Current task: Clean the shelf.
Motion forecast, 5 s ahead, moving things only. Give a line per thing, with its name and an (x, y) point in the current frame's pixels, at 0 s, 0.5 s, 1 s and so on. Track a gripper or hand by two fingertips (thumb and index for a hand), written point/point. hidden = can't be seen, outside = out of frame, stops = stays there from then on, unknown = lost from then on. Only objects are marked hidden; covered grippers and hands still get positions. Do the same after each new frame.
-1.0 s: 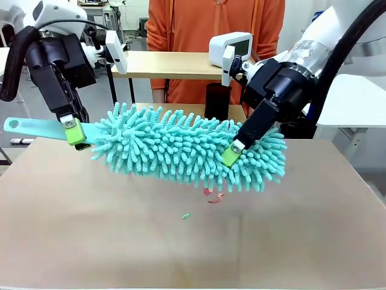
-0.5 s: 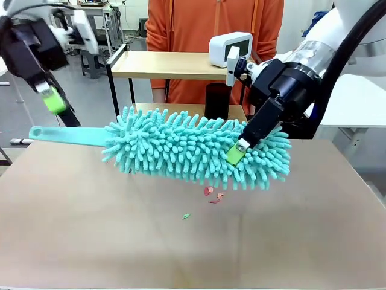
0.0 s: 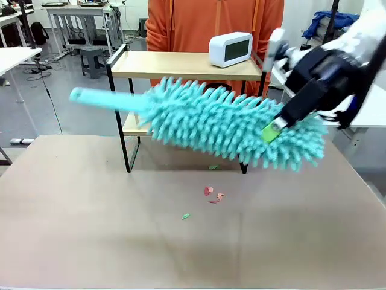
turquoise microfiber duster: (216, 122) (273, 119) (331, 116) (361, 132) (360, 131) (362, 129) (362, 129) (350, 123) (302, 80) (251, 28) (242, 27)
hand on the left: (166, 126)/(162, 134) (167, 125)/(162, 134) (167, 125)/(163, 134) (167, 125)/(163, 134) (167, 125)/(163, 133) (169, 123)/(165, 133) (173, 122)/(169, 132) (179, 122)/(175, 132) (178, 122)/(174, 132) (169, 123)/(165, 133) (165, 125)/(161, 133)
hand on the right: (251, 130)/(254, 140) (251, 131)/(254, 140) (251, 132)/(254, 141) (256, 132)/(259, 137) (319, 117)/(309, 124) (335, 99)/(324, 108) (333, 99)/(323, 108) (321, 96)/(313, 106) (285, 88)/(279, 95) (251, 79)/(246, 84) (242, 78)/(237, 83)
robot's left gripper: outside/(6, 82) (21, 33)/(35, 68) (18, 35)/(32, 69) (18, 34)/(32, 69) (18, 34)/(32, 69) (18, 34)/(32, 69) (18, 34)/(32, 69) (18, 34)/(32, 69) (18, 34)/(32, 69) (57, 97)/(63, 126) (74, 118)/(79, 146)
robot's right gripper: (256, 146)/(258, 142) (372, 69)/(380, 62) outside (369, 144)/(372, 138) (369, 144)/(371, 138) (369, 143)/(372, 138) (369, 152)/(378, 129) (370, 157)/(382, 125) (368, 156)/(380, 125) (327, 138)/(337, 108) (296, 137)/(301, 107)

